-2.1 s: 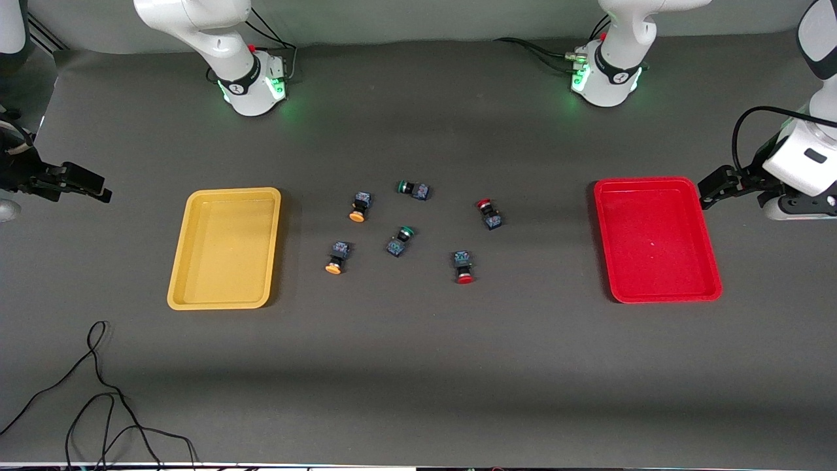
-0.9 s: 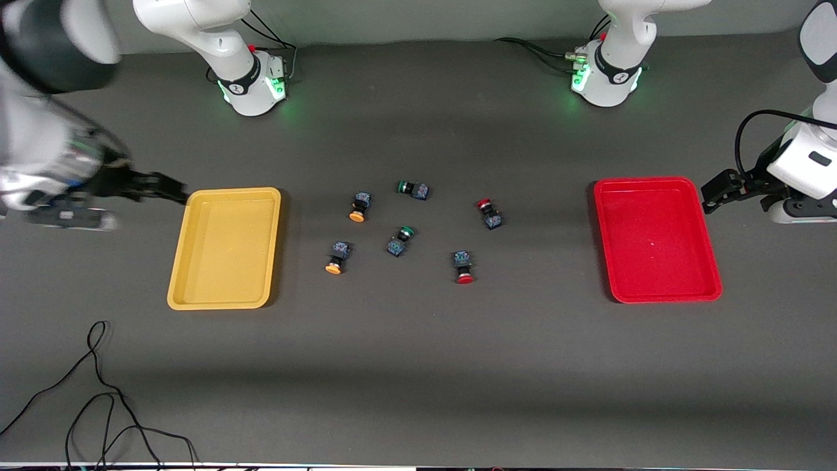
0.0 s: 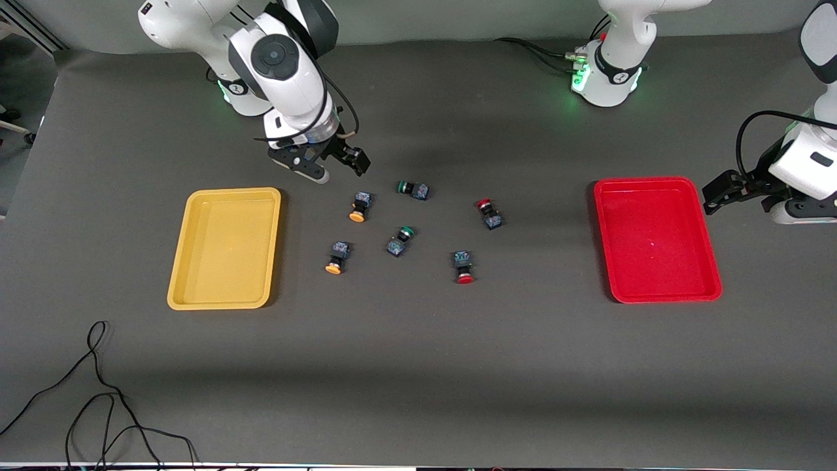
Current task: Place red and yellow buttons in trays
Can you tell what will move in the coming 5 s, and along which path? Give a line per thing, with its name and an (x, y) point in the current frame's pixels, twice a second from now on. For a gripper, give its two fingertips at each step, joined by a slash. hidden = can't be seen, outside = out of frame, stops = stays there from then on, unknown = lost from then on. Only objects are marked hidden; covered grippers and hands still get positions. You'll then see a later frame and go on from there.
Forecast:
yellow push button: (360, 207) (360, 207) (360, 207) (361, 208) (362, 208) (292, 228) (204, 232) (186, 232) (202, 241) (205, 250) hidden
red push button: (489, 213) (489, 213) (489, 213) (489, 213) (489, 213) (489, 213) hidden hidden hidden (627, 215) (641, 216)
robot's left gripper: (709, 210)/(762, 208) (709, 210)/(762, 208) (709, 210)/(762, 208) (687, 208)/(737, 206) (591, 218)/(632, 214) (506, 222)/(540, 214) (474, 222)/(502, 214) (476, 225)/(490, 222) (515, 217)/(530, 213) (627, 220)/(643, 218) (633, 219)/(649, 218)
robot's right gripper: (326, 158)/(359, 173) (335, 180)/(363, 195) (348, 194)/(374, 208) (355, 202)/(373, 211) (357, 203)/(370, 210) (286, 220)/(302, 224) (194, 229)/(211, 229) (178, 233)/(193, 232) (195, 242)/(209, 241) (189, 250)/(221, 248) (230, 248)/(265, 249)

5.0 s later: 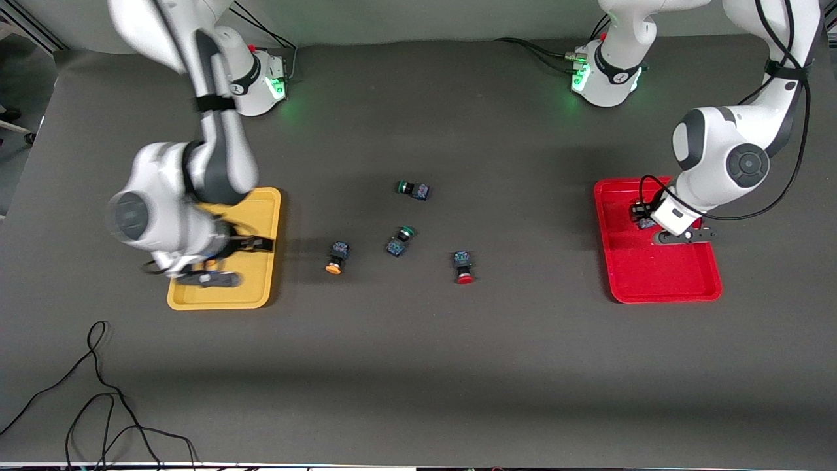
yellow push button: (337, 258) (337, 258) (337, 258) (336, 258) (317, 255) (282, 250) (248, 244) stops
red push button: (463, 267) (463, 267) (463, 267) (463, 267) (477, 268) (502, 270) (527, 271) (600, 253) (662, 239) (677, 237) (680, 238)
robot's left gripper: (634, 219)/(649, 218) (630, 223)/(665, 220) (551, 240)/(589, 233) (473, 277)/(509, 267) (444, 275)/(477, 268) (457, 277)/(469, 275) (485, 282)/(498, 280) (615, 269)/(630, 269) (664, 251)/(677, 252) (684, 240)/(697, 242) (672, 243)/(692, 246)
robot's right gripper: (237, 247)/(273, 248) (319, 243)/(352, 246) (318, 254)/(348, 261) (323, 262)/(340, 266) (327, 259)/(339, 262) (268, 244)/(282, 244) (210, 240)/(222, 237) (233, 247)/(245, 244) (218, 264)/(247, 255) (171, 267)/(209, 258) (141, 251)/(186, 245)

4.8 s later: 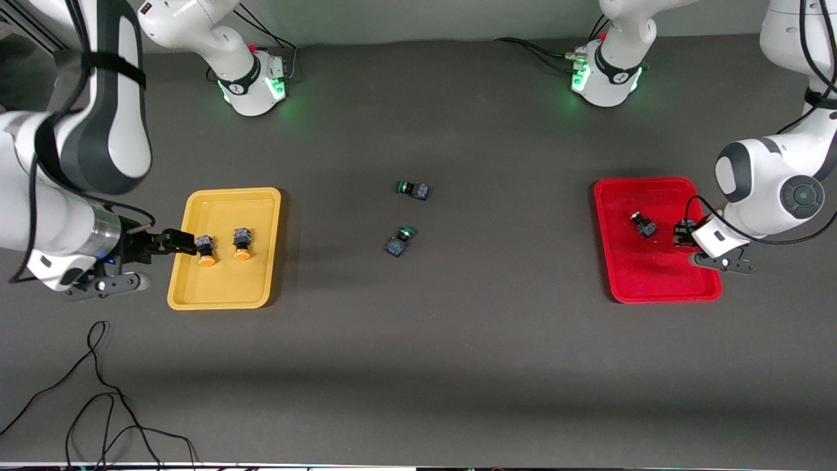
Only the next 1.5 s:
robot's left gripper: (677, 243)/(690, 245) (676, 240)/(714, 247) (726, 230)/(779, 239) (726, 183)/(784, 185)
robot's right gripper: (151, 259)/(193, 251) (115, 238)/(161, 235) (73, 216)/(117, 215) (64, 194)/(111, 193)

